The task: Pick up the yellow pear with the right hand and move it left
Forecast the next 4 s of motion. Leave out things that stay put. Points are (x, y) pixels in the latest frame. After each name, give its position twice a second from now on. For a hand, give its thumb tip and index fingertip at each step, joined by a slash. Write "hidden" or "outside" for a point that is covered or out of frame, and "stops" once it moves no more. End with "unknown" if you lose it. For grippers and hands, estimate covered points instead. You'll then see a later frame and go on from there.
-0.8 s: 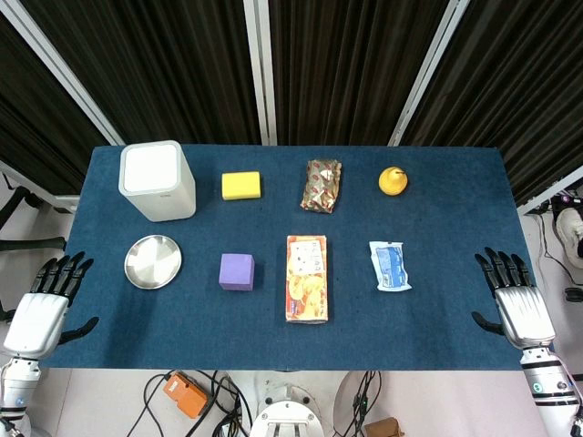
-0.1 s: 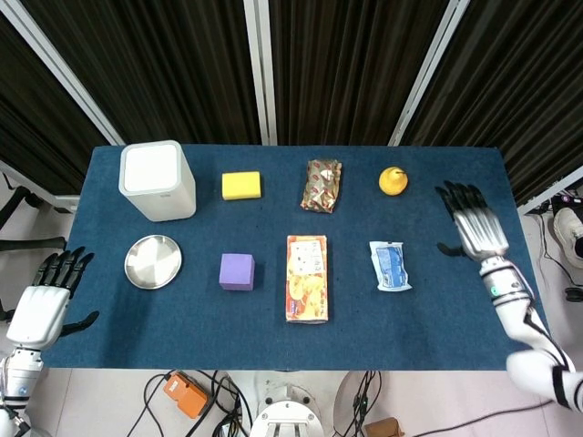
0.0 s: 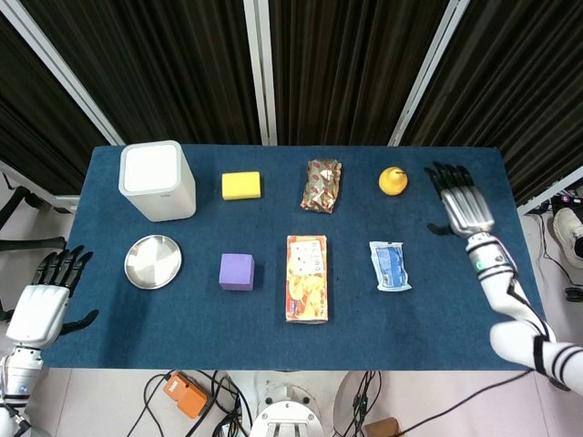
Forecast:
yellow pear: (393, 181) (393, 181) (395, 184) (397, 183) (389, 176) (334, 205) (313, 219) stops
left robot hand: (97, 311)/(92, 253) (93, 310)/(87, 250) (94, 310)/(87, 251) (93, 310)/(87, 251) (92, 310)/(85, 251) (88, 311)/(80, 252) stops
right robot hand: (428, 225)/(425, 168) (407, 199)/(406, 146) (394, 200)/(394, 158) (387, 197)/(387, 162) (380, 188)/(380, 155) (328, 219)/(320, 186) (310, 234)/(297, 201) (310, 234)/(292, 194) (312, 231)/(291, 187)

